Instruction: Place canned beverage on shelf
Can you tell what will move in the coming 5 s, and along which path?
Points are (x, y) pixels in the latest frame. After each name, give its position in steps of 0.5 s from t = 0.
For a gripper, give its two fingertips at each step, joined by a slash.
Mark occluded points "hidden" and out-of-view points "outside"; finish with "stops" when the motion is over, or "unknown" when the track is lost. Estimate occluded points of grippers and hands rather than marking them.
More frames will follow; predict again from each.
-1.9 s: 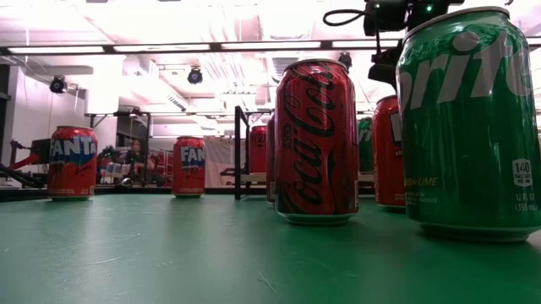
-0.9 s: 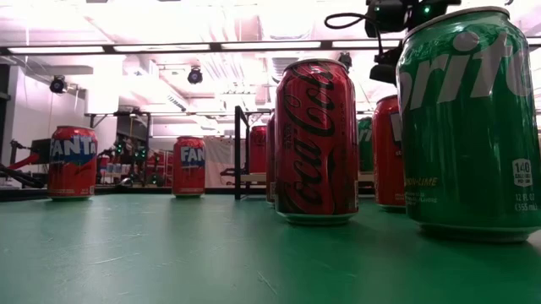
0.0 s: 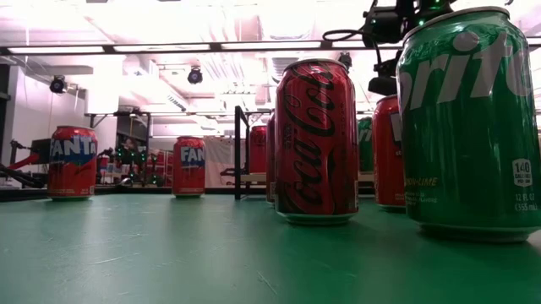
robot's right gripper: (404, 121)/(404, 121) (399, 121)/(399, 121) (395, 119)/(395, 119) (394, 110)/(394, 110) (349, 89)/(349, 89) (314, 96)/(314, 96) (303, 107)/(303, 107) (303, 111)/(303, 111) (300, 120)/(300, 120) stops

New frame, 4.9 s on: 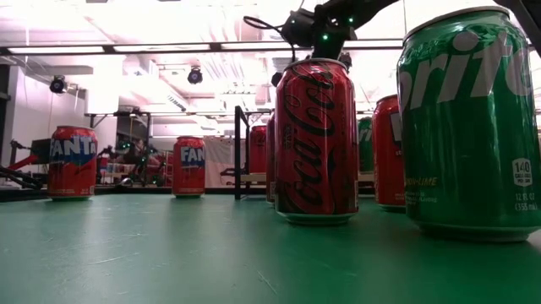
robot's right gripper: (302, 118)/(302, 118) (306, 123)/(306, 123) (305, 123)/(305, 123) (306, 124)/(306, 124) (308, 119)/(308, 119) (308, 76)/(308, 76) (354, 82)/(354, 82) (355, 124)/(355, 124) (348, 104)/(348, 104) (357, 62)/(357, 62) (368, 49)/(375, 59)

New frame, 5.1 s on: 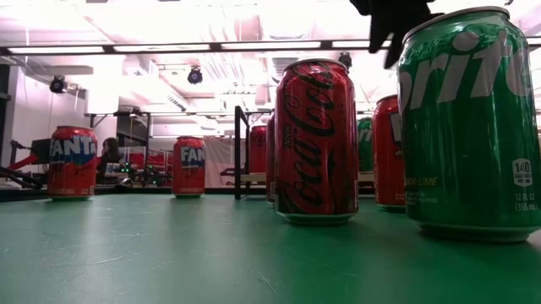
orange Fanta can: (404, 153) (404, 153) (404, 153) (407, 137) (411, 118) (415, 99) (409, 106) (408, 122) (407, 139) (404, 143) (403, 144)
robot's right gripper: (375, 53)/(387, 67) (379, 74)/(413, 93) (389, 113)/(425, 123) (394, 129)/(422, 134) (409, 103)/(436, 108) (408, 74)/(429, 79) (396, 83)/(416, 85) (392, 106)/(412, 107) (398, 121)/(416, 121) (400, 126)/(418, 124) (398, 128)/(417, 126)

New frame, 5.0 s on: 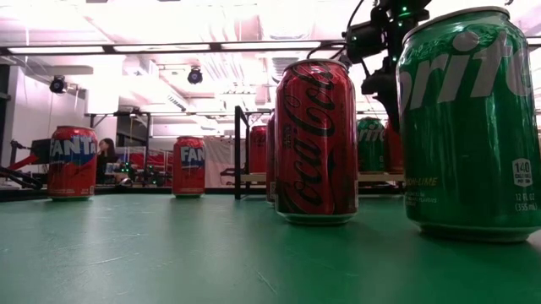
robot's right gripper: (398, 128)/(417, 126) (396, 129)/(415, 127) (399, 131)/(417, 128) (399, 134)/(418, 130) (398, 134)/(419, 130) (387, 119)/(408, 116) (372, 92)/(392, 93) (341, 67)/(358, 73) (333, 80)/(347, 85) (362, 106)/(376, 108) (361, 83)/(380, 85)

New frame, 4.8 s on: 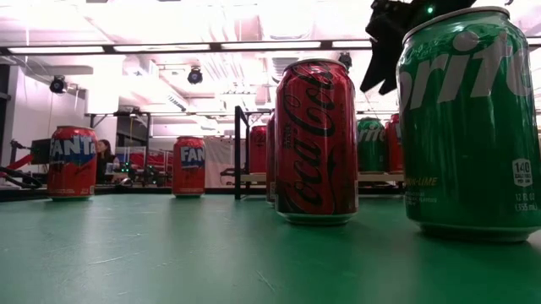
robot's left gripper: outside outside outside outside outside outside outside outside outside outside (210, 12)/(210, 12)
robot's right gripper: (362, 89)/(379, 91) (361, 78)/(377, 82) (366, 99)/(367, 99) (374, 112)/(374, 112) (382, 114)/(382, 114) (391, 115)/(391, 115) (392, 116)/(392, 116) (401, 117)/(401, 117) (381, 90)/(381, 90) (376, 70)/(376, 70) (371, 63)/(371, 63)

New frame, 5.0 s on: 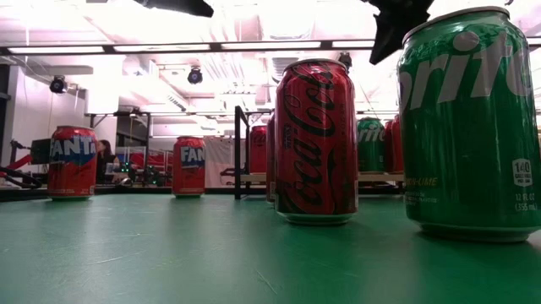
robot's left gripper: (210, 12)/(210, 12) (206, 8)/(206, 8) (205, 10)/(205, 10) (194, 26)/(194, 26) (183, 29)/(183, 29) (182, 30)/(182, 30) (182, 30)/(182, 30) (184, 28)/(184, 28) (188, 28)/(188, 28) (202, 33)/(202, 33) (201, 23)/(201, 23)
robot's right gripper: (371, 63)/(371, 63) (350, 46)/(350, 46) (319, 71)/(319, 71) (307, 98)/(307, 98) (308, 109)/(308, 109) (307, 112)/(307, 112) (307, 113)/(307, 113) (308, 104)/(308, 104) (303, 59)/(303, 59) (307, 9)/(307, 9) outside

